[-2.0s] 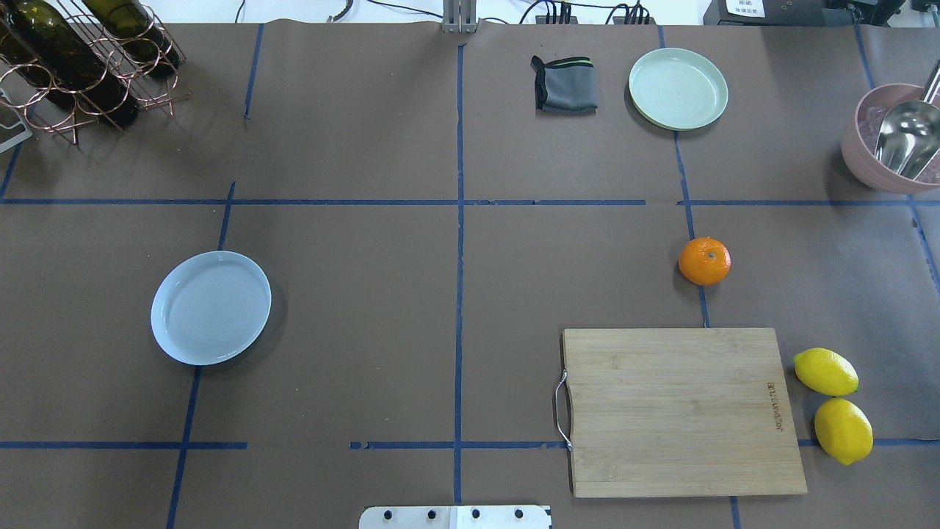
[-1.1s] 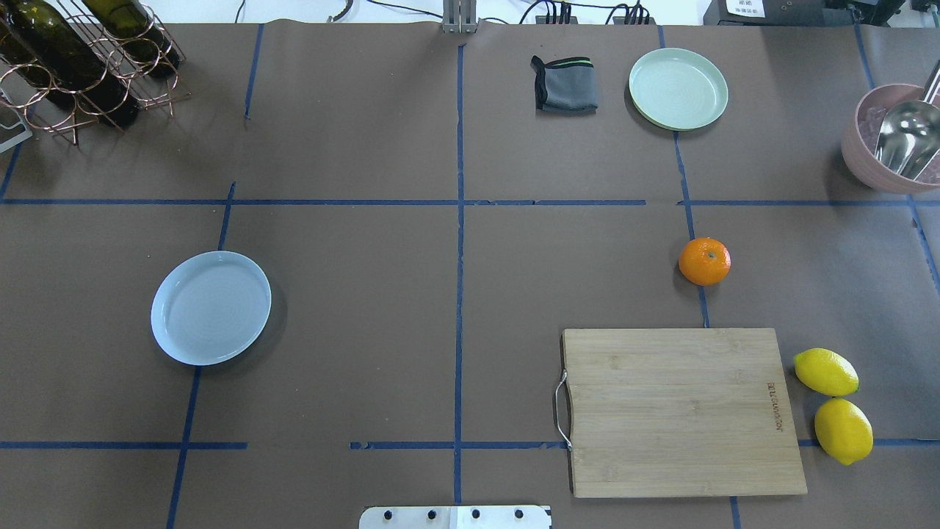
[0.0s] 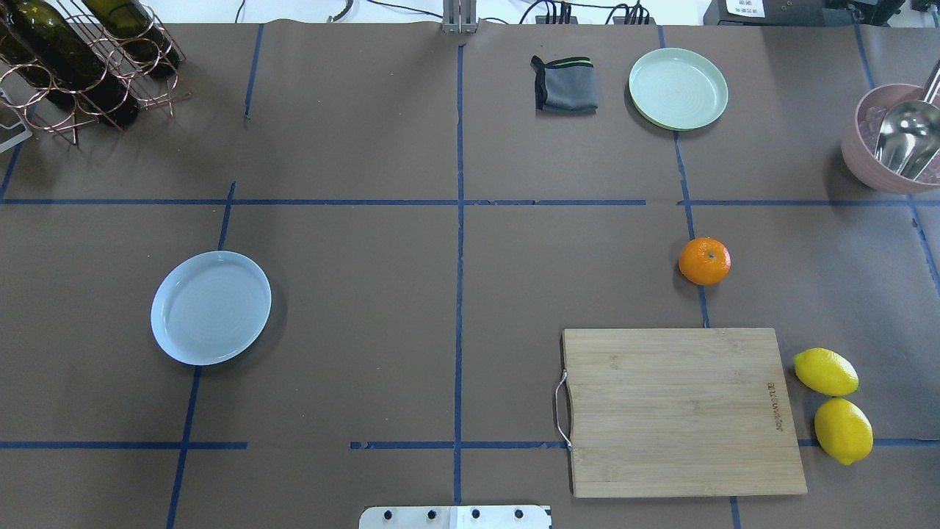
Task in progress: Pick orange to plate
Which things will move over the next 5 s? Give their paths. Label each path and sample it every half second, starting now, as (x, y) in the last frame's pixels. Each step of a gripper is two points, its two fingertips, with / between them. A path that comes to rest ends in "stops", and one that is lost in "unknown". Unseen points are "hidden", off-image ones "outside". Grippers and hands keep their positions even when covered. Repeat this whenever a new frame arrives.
light blue plate: (210, 307) (210, 307) (210, 307) (210, 307) (210, 307) (210, 307) (214, 306) (300, 287) (385, 268) (458, 279) (464, 287)
robot's left gripper: outside outside outside outside (48, 272)/(99, 274) (113, 290)/(157, 291) (143, 306)/(175, 306) (168, 306)/(169, 306) (286, 264)/(287, 264) (400, 291)/(402, 291) (410, 304)/(411, 304)
robot's right gripper: outside outside (908, 209)/outside (876, 209)/(925, 202) stops

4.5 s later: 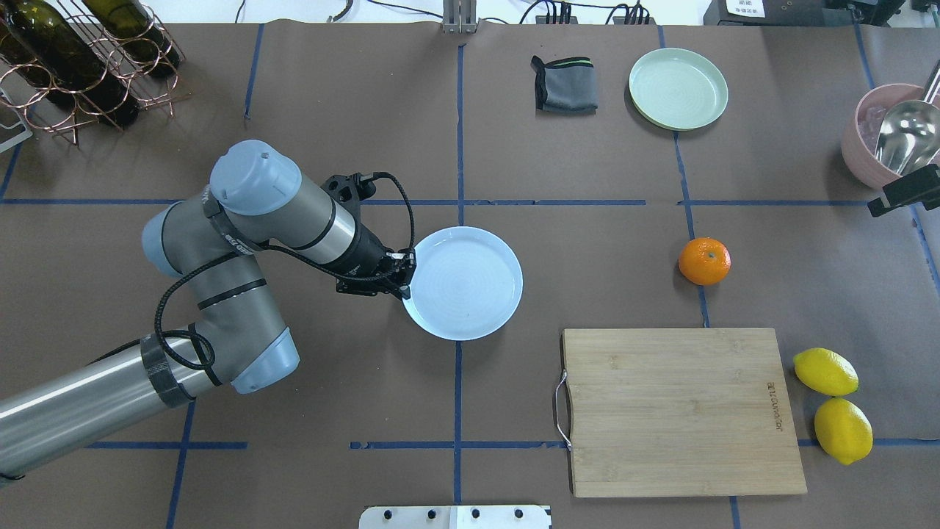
orange: (703, 262) (703, 262) (703, 262) (703, 262) (703, 262) (703, 262) (703, 262) (703, 262) (694, 257) (656, 259) (525, 284)
robot's left gripper: (402, 293)/(404, 293) (410, 305)/(411, 305) (402, 297)/(435, 288) (388, 290)/(436, 276) (387, 290)/(435, 276) (384, 291)/(433, 277) (382, 292)/(431, 278) (381, 293)/(429, 278) (382, 292)/(430, 277) (383, 291)/(433, 277) (376, 281)/(426, 265)
robot's right gripper: (873, 210)/(923, 203) (872, 211)/(921, 204) (843, 212)/(891, 204) (728, 209)/(781, 208) (687, 232)/(740, 230) (680, 247)/(731, 244) (677, 256)/(728, 252) (676, 261)/(727, 257) (676, 262)/(723, 258) (640, 252)/(684, 249) (495, 280)/(540, 285)

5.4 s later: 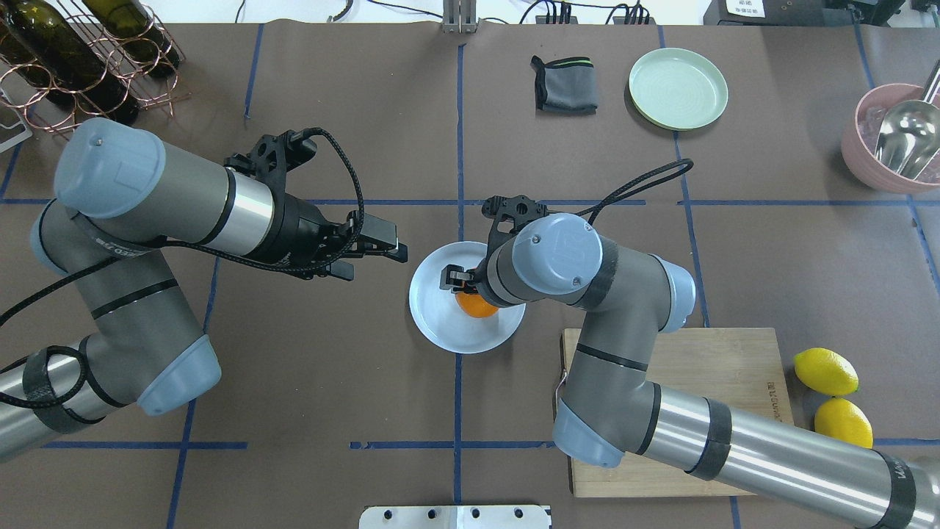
robot's left gripper: (354, 273)/(403, 257) (340, 277)/(389, 261) (337, 278)/(386, 262) (336, 278)/(385, 262) (333, 279)/(382, 263) (273, 280)/(320, 271) (79, 236)/(125, 249) outside outside outside outside
robot's right gripper: (457, 288)/(502, 294) (453, 285)/(497, 291) (449, 285)/(498, 291) (443, 284)/(496, 291) (501, 269)/(556, 280) (688, 213)/(741, 221) (891, 176)/(939, 172) outside outside outside outside

